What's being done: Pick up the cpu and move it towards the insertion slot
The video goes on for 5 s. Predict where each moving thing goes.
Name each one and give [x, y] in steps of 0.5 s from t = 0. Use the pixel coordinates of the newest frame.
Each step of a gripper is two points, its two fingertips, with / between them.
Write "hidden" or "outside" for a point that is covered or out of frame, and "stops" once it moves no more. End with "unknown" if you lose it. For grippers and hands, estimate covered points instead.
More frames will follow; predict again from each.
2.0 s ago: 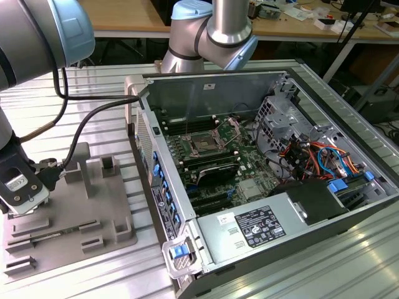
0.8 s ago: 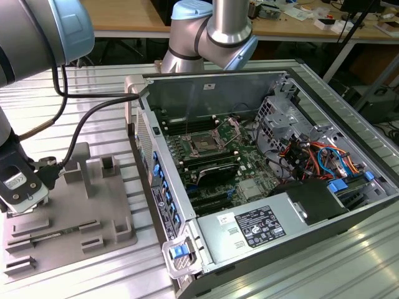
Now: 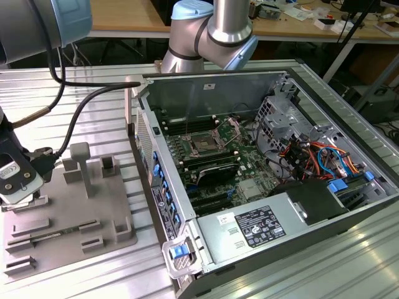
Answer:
silver square CPU: [17, 198] [17, 198] [17, 198] [16, 197] [15, 195] [15, 193] [13, 192] [12, 190] [12, 189] stops
gripper: [40, 199]/[10, 207] [40, 199]/[10, 207] [40, 199]/[10, 206] [39, 198]/[9, 205] [38, 196]/[7, 204] [37, 195]/[6, 202] [37, 194]/[5, 201] [35, 192]/[3, 199] [35, 191]/[2, 198] stops

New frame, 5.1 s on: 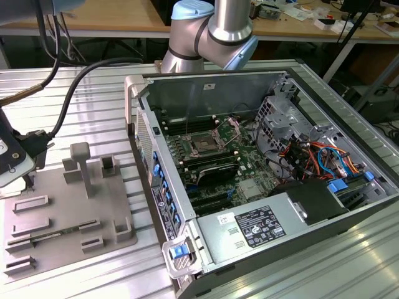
silver square CPU: [10, 186] [9, 185] [8, 184] [8, 182] [7, 181] [6, 179] [4, 177] [3, 176] [3, 174] [2, 172] [1, 171]
gripper: [34, 189]/[1, 196] [34, 189]/[1, 196] [33, 188]/[0, 195] [32, 186]/outside [31, 184]/outside [30, 182]/outside [29, 181]/outside [28, 179]/outside [27, 178]/outside [26, 177]/outside [25, 175]/outside

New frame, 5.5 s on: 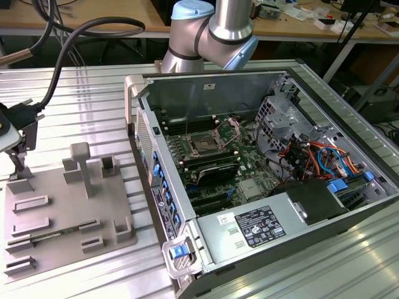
silver square CPU: [0, 169] [0, 167] [0, 165] [0, 163] [0, 161] [0, 160] [0, 158] [0, 156] [0, 154] [0, 152] [0, 149]
gripper: [24, 173]/outside [23, 172]/outside [22, 170]/outside [22, 169]/outside [20, 167]/outside [19, 165]/outside [18, 164]/outside [17, 162]/outside [16, 161]/outside [15, 159]/outside [14, 156]/outside

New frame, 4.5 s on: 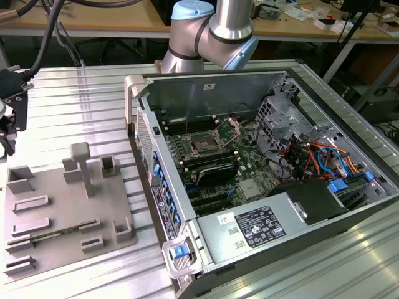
gripper: [15, 159]/outside [14, 156]/outside [12, 154]/outside [9, 149]/outside [8, 147]/outside [6, 144]/outside [5, 142]/outside [4, 140]/outside [6, 140]/outside [9, 140]/outside [13, 139]/outside

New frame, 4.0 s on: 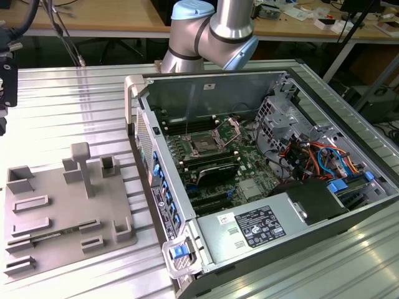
silver square CPU: hidden hidden hidden hidden [0, 127] [2, 127] [5, 126] [7, 126] [10, 125] [13, 125] [16, 125]
gripper: [6, 140]/outside [9, 140]/outside [13, 139]/outside [18, 138]/outside [23, 138]/outside [28, 137]/outside [32, 136]/outside [36, 136]/outside [38, 135]/outside [42, 135]/[2, 141] [45, 134]/[5, 141]

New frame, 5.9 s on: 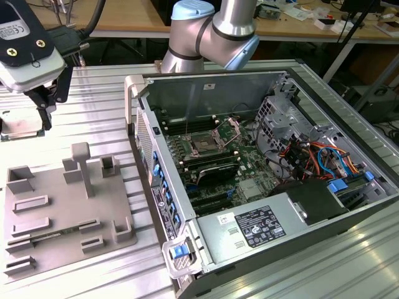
silver square CPU: [22, 124] [24, 124] [27, 123] [31, 123] [34, 122] [38, 122] [42, 121] [46, 121] [49, 121] [52, 121] [55, 120]
gripper: [49, 134]/[10, 140] [52, 133]/[13, 140] [54, 133]/[15, 139] [57, 133]/[18, 139] [60, 132]/[22, 138] [64, 132]/[26, 138] [66, 131]/[29, 137] [69, 131]/[32, 137] [72, 130]/[35, 136] [75, 130]/[38, 136] [78, 130]/[41, 135]

